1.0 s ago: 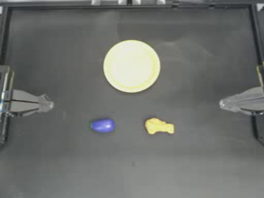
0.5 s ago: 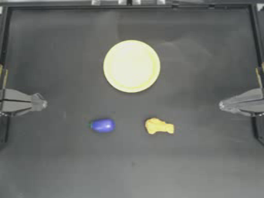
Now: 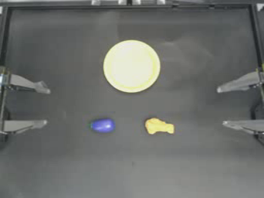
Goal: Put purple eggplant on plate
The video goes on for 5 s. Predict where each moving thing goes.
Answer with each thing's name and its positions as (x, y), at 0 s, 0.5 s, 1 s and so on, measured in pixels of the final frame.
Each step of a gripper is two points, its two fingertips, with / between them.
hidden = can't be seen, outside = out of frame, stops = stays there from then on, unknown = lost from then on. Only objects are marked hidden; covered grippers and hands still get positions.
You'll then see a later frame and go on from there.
purple eggplant: (102, 126) (102, 126) (102, 126) (102, 126) (102, 126) (102, 126) (103, 125) (105, 118) (121, 73) (126, 62) (128, 61)
robot's left gripper: (46, 89)/(39, 126) (65, 79)/(64, 112) (89, 88)/(88, 118) (104, 103)/(101, 131) (111, 114)/(107, 141) (114, 119)/(110, 145) (114, 122)/(111, 143) (116, 111)/(114, 132) (132, 69)/(131, 91) (136, 59)/(136, 79) (138, 60)/(138, 80)
robot's right gripper: (219, 125)/(216, 91) (218, 125)/(215, 92) (218, 124)/(214, 91) (217, 124)/(214, 91) (215, 123)/(213, 90) stops

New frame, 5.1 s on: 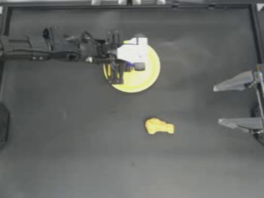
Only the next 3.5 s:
purple eggplant: (129, 61) (130, 68) stops
robot's left gripper: (139, 61)/(139, 81) (140, 63)/(139, 83) (139, 58)/(139, 83) (140, 57)/(140, 82) (142, 54)/(142, 82) (129, 67)/(129, 99) (110, 77)/(109, 111) (87, 81)/(86, 116)

